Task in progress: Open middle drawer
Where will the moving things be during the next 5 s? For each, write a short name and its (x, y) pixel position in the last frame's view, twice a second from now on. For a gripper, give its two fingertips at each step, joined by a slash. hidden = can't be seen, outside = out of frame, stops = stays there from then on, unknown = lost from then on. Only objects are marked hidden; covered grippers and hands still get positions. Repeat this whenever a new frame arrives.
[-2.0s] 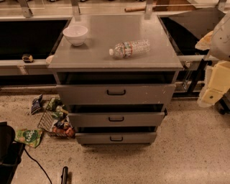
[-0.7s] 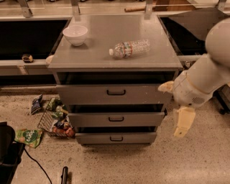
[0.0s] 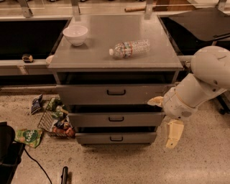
robot gripper: (148, 103)/(169, 148) (147, 107)/(166, 149) (146, 112)/(161, 150) (147, 116)/(158, 151) (149, 120)/(157, 153) (148, 118)/(156, 151) (147, 113)/(152, 146) (146, 109)/(151, 141) (144, 107)/(148, 137) (142, 106)/(145, 135) (141, 109)/(143, 133)

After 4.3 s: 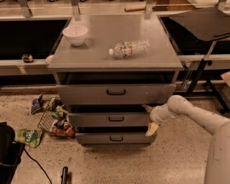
gray drawer with black handle: (116, 117) (116, 118) (116, 118) (116, 120) (116, 124) stops
robot gripper: (143, 105)/(146, 135) (141, 108)/(144, 134) (139, 110)/(141, 132) (139, 115)/(139, 128) (139, 124)/(140, 130) (139, 123)/(140, 129) (139, 123)/(140, 129) (139, 115)/(142, 134) (137, 113)/(143, 141) (135, 115)/(143, 146) (134, 120)/(141, 145)

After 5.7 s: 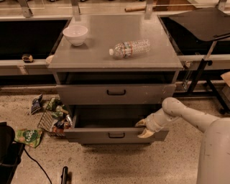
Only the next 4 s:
gray drawer with black handle: (116, 125) (116, 127) (116, 129) (116, 130) (116, 130) (116, 130) (116, 130) (116, 131) (117, 132)
robot gripper: (135, 126)/(138, 136) (136, 130)/(139, 138) (136, 132)/(138, 140) (135, 133)/(138, 142) (135, 134)/(137, 142) (135, 134)/(137, 142) (134, 134)/(137, 142) (135, 135)/(139, 146) (135, 137)/(141, 149)

